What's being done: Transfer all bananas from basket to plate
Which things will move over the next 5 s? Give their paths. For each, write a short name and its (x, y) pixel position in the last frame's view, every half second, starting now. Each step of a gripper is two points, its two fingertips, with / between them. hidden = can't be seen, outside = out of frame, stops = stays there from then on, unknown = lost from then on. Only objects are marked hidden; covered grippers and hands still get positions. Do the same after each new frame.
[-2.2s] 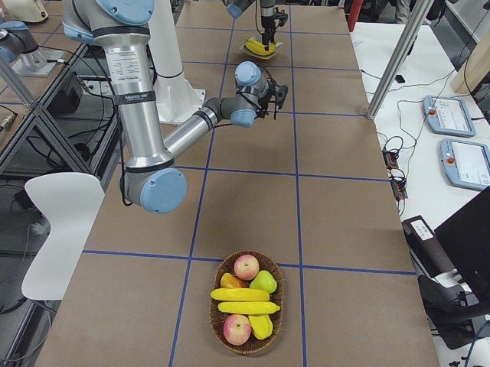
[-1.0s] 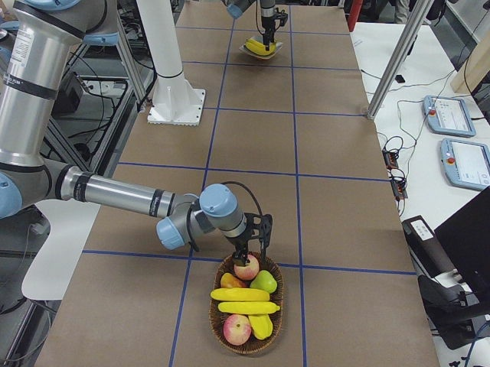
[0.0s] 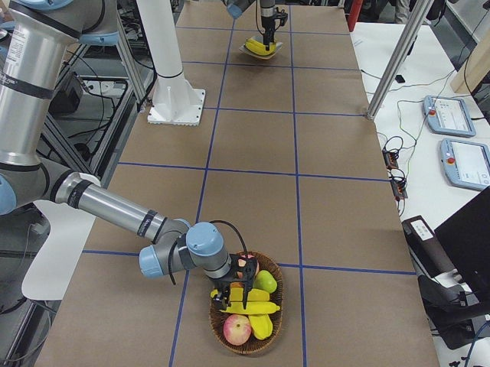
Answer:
yellow banana: (240, 294) (240, 294) (243, 290) (246, 284) (262, 270) (279, 256) (295, 242) (313, 185) (309, 142) (299, 106) (283, 86)
robot's left gripper: (271, 44)/(267, 52) (271, 44)/(267, 52) (271, 44)/(267, 51) (271, 44)/(267, 51) (271, 44)/(267, 52) (271, 45)/(267, 52) (274, 45)/(271, 53) (282, 50)/(280, 57) (285, 53)/(285, 58) (288, 56)/(290, 58) (286, 57)/(288, 58)
robot's right gripper: (236, 278)/(229, 304) (233, 281)/(227, 304) (233, 283)/(229, 296) (236, 276)/(233, 287) (238, 277)/(236, 289) (254, 271)/(252, 284) (280, 236)/(278, 247) (300, 179)/(298, 189) (299, 129)/(295, 138) (287, 94)/(283, 103) (271, 79)/(268, 87)

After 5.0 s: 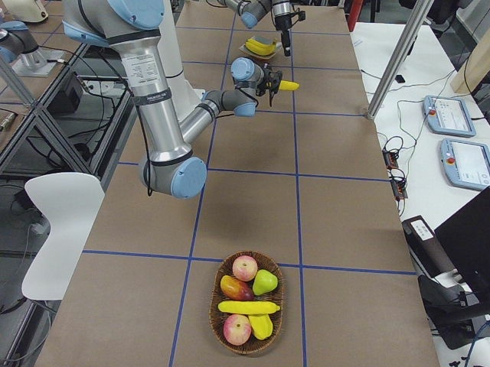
yellow banana: (282, 85) (270, 76) (269, 73) (270, 70) (270, 70) (268, 70) (267, 69) (277, 51) (280, 38) (277, 33) (274, 29)
robot's left gripper: (286, 57)/(287, 58) (282, 61)/(283, 61) (275, 66)/(277, 66) (270, 69)/(273, 68) (269, 70)/(272, 70) (268, 73)/(270, 73) (269, 72)/(270, 72) (278, 55)/(279, 55) (282, 43)/(282, 44) (278, 28)/(276, 32) (273, 30)/(272, 35)
robot's right gripper: (269, 78)/(267, 87) (258, 72)/(257, 80) (257, 67)/(256, 75) (258, 66)/(257, 74) (257, 66)/(256, 74) (257, 65)/(256, 73) (257, 60)/(255, 79) (260, 74)/(258, 94) (266, 85)/(263, 105) (269, 91)/(265, 111) (269, 95)/(265, 114)

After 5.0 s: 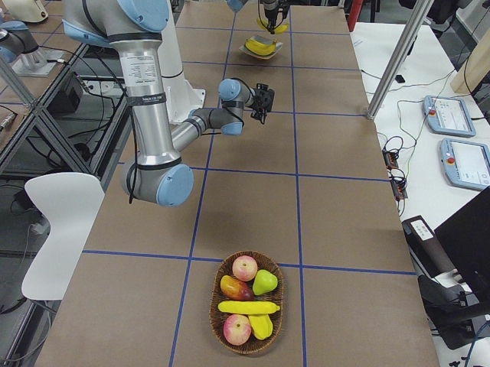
yellow banana: (273, 28) (270, 33) (268, 36) (266, 39) (264, 41) stops
robot's left gripper: (273, 31)/(272, 36) (270, 36)/(268, 41) (268, 38)/(266, 43) stops
robot's right gripper: (269, 95)/(265, 114) (269, 96)/(266, 115) (270, 96)/(266, 115) (270, 95)/(266, 114) (271, 95)/(267, 114) (272, 111)/(268, 131) (275, 147)/(271, 167) (281, 190)/(278, 212) (267, 234)/(265, 260) (246, 271)/(244, 300) (239, 285)/(238, 314)

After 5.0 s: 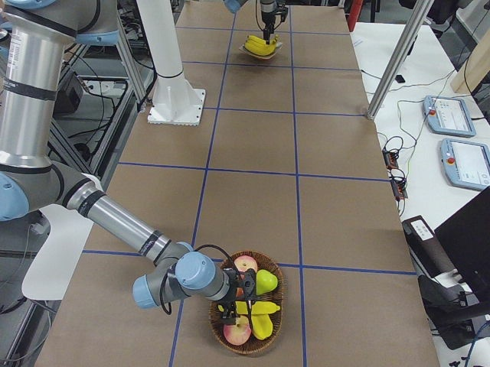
yellow banana: (249, 307) (251, 305) (254, 302) (259, 294) (271, 271) (282, 238) (295, 189) (307, 139) (311, 101) (302, 85) (291, 79)
robot's left gripper: (271, 36)/(267, 46) (271, 36)/(267, 46) (271, 36)/(267, 45) (271, 35)/(267, 45) (271, 35)/(267, 45) (274, 38)/(270, 47) (279, 45)/(277, 53) (286, 52)/(287, 57) (288, 53)/(290, 56) (290, 53)/(292, 54) (289, 53)/(292, 52)
robot's right gripper: (239, 286)/(238, 315) (241, 292)/(240, 318) (244, 299)/(244, 310) (248, 293)/(248, 305) (253, 278)/(253, 290) (275, 232)/(275, 243) (296, 174)/(295, 184) (309, 125)/(307, 134) (303, 95)/(301, 103) (292, 77)/(290, 86) (282, 72)/(280, 80)

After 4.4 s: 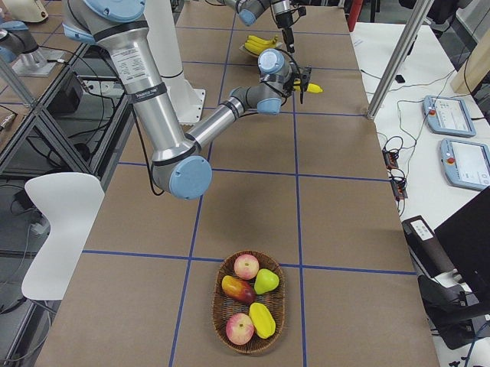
yellow banana: (305, 87) (294, 81) (286, 76) (282, 74) (278, 71) (276, 70) (275, 70) (275, 70) (269, 64) (263, 58) (257, 52)
robot's left gripper: (289, 53)/(292, 54) (290, 52)/(293, 52) (287, 58)/(290, 56) (284, 65)/(287, 64) (280, 70)/(283, 69) (277, 71)/(279, 71) (276, 72)/(278, 72) (276, 74)/(277, 74) (275, 73)/(276, 73) (268, 62)/(269, 64) (261, 55)/(261, 59)
robot's right gripper: (295, 81)/(293, 90) (285, 73)/(283, 81) (275, 70)/(274, 78) (267, 67)/(266, 75) (266, 67)/(266, 75) (267, 67)/(268, 75) (266, 67)/(266, 75) (265, 68)/(266, 76) (263, 64)/(265, 84) (265, 75)/(266, 95) (268, 83)/(269, 102)

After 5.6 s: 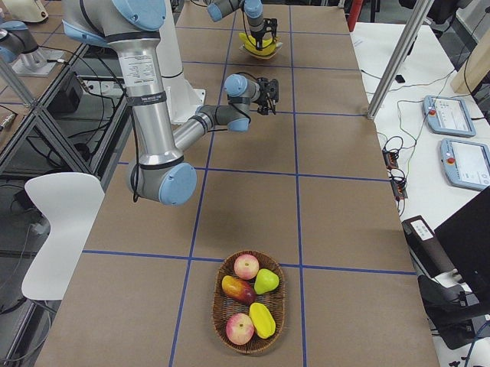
robot's left gripper: (260, 46)/(260, 51) (262, 44)/(261, 50) (262, 46)/(262, 52) (262, 46)/(261, 52) (261, 47)/(261, 53) (261, 47)/(261, 53) (262, 42)/(261, 57) (267, 44)/(266, 59) (274, 46)/(273, 58) (284, 27)/(281, 37) (293, 10)/(288, 18)
robot's right gripper: (270, 89)/(270, 108) (272, 91)/(272, 111) (272, 91)/(272, 111) (272, 92)/(272, 111) (272, 92)/(272, 111) (272, 91)/(272, 111) (272, 90)/(272, 110) (273, 90)/(273, 110) (278, 110)/(278, 130) (282, 144)/(285, 165) (294, 161)/(300, 182)

